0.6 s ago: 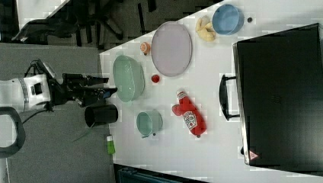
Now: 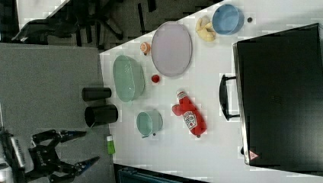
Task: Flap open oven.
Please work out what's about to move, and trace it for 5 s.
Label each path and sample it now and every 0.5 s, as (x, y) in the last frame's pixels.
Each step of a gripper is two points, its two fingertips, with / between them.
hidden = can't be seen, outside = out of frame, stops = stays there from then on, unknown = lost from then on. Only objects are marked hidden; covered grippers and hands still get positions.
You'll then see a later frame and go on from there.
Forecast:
oven door with black handle: (237, 97) (237, 97) (237, 97) (237, 97) (237, 97) (237, 97) (237, 97) (237, 97) (234, 96) (229, 96) (226, 95)
black two-finger gripper: (86, 133)/(99, 158) (109, 136)/(115, 148) (133, 135)/(136, 140) (162, 128)/(165, 131) (200, 111)/(201, 114) (223, 105)/(223, 107) (237, 101)/(237, 104) (238, 101)/(238, 104) (232, 101)/(232, 103) (219, 100)/(219, 102) (201, 97)/(202, 99)

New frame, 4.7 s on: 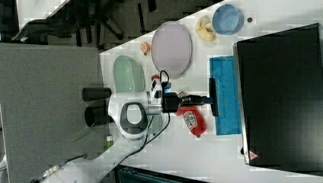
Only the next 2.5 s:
black two-finger gripper: (213, 100)/(213, 102) (192, 95)/(193, 97) (171, 90)/(173, 93) (150, 86)/(153, 89) (126, 95)/(129, 100) (102, 104)/(106, 112)

